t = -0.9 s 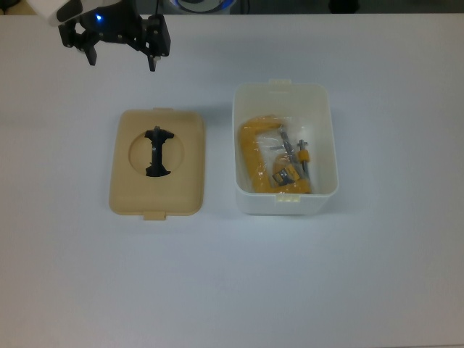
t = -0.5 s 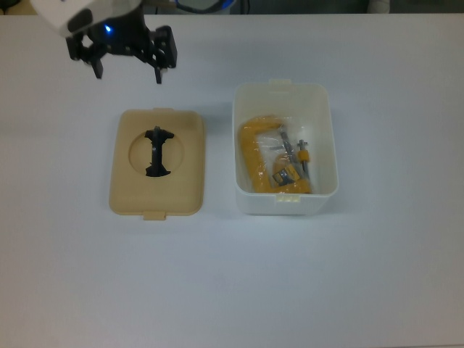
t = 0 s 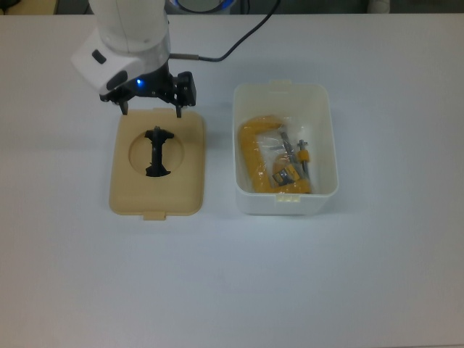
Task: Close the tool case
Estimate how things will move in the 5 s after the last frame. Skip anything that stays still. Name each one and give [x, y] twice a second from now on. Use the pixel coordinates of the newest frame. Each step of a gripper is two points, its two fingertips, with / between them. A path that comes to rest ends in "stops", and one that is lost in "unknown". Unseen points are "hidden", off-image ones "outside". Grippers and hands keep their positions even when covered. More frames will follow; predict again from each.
tan lid with black handle: [157, 163] [157, 163] [157, 163] [158, 163] [159, 161] [145, 147] [141, 129] [168, 120] [209, 117] [247, 118] [274, 125]
gripper: [129, 112]/[178, 115] [135, 138]/[180, 142] [137, 151]/[179, 154] [150, 155]/[167, 156] [160, 155]/[165, 155] [140, 133]/[146, 134] [132, 114]/[138, 115] [151, 99]/[157, 99] [209, 100]/[215, 100] [249, 101]/[254, 101] [276, 110]/[281, 111]

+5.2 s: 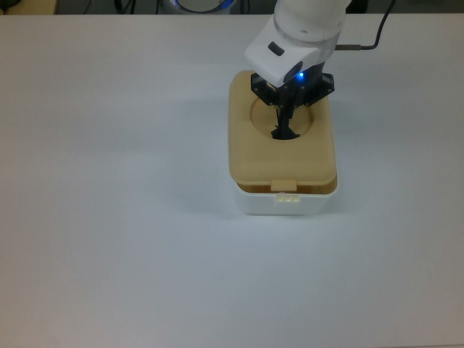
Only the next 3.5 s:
gripper: [283, 115]/[289, 115] [289, 119]/[294, 119] [287, 125]/[296, 125] [268, 126]/[305, 129] [260, 104]/[311, 109] [230, 45]/[285, 52] [152, 35]/[208, 45] [123, 32]/[178, 44]

